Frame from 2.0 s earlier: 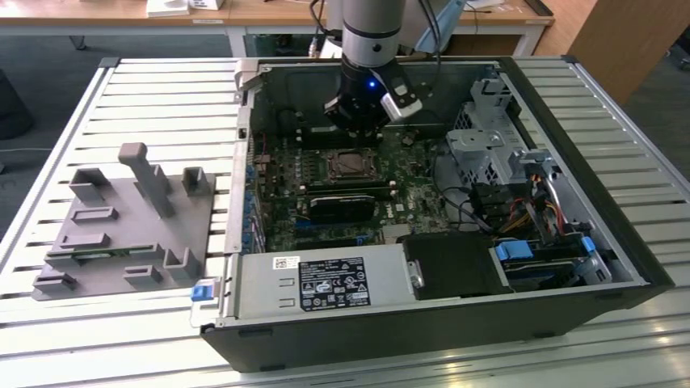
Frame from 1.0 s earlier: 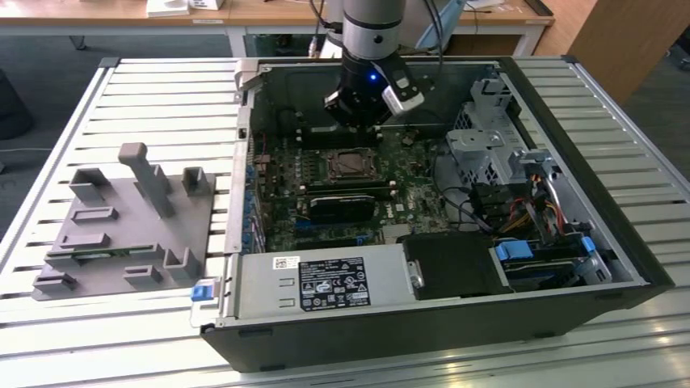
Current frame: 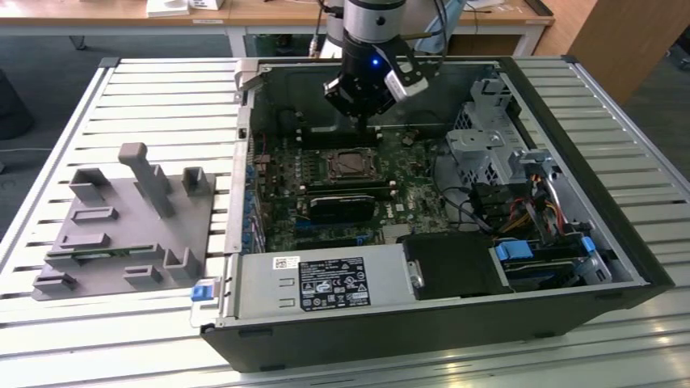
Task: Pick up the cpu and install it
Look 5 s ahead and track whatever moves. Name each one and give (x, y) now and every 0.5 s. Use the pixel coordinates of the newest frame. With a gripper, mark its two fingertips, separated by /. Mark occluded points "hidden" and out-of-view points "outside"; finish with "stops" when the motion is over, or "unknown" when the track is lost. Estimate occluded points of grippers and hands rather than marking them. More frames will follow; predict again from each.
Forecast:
gripper: (360, 138)/(359, 138) (360, 139)/(360, 139) (360, 141)/(360, 141) (360, 141)/(360, 141) (361, 137)/(360, 137) (361, 136)/(361, 136) (361, 140)/(361, 140) (362, 145)/(362, 145) (362, 151)/(361, 151) (362, 156)/(362, 156) (362, 161)/(362, 161)

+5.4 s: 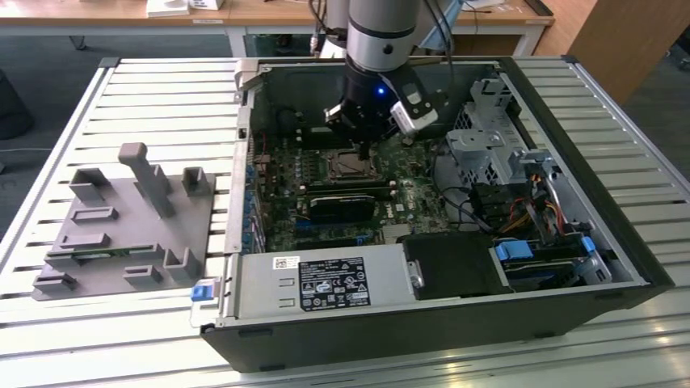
gripper: (362, 165)/(362, 165) (360, 169)/(360, 169) (358, 172)/(357, 172) (353, 175)/(352, 175) (350, 178)/(349, 178) (349, 179)/(349, 179) (348, 179)/(348, 179) (346, 183)/(346, 183) (343, 184)/(343, 184) (342, 186)/(341, 187) (341, 189)/(340, 189)

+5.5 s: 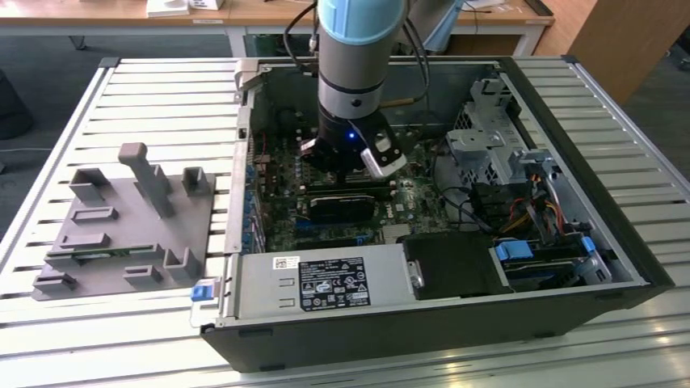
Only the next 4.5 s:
gripper: (339, 189)/(339, 189) (336, 190)/(336, 190) (333, 188)/(333, 188) (330, 187)/(330, 187) (330, 185)/(329, 185) (328, 185)/(327, 185) (327, 186)/(327, 186) (327, 185)/(326, 185) (326, 179)/(326, 179) (326, 175)/(326, 175)

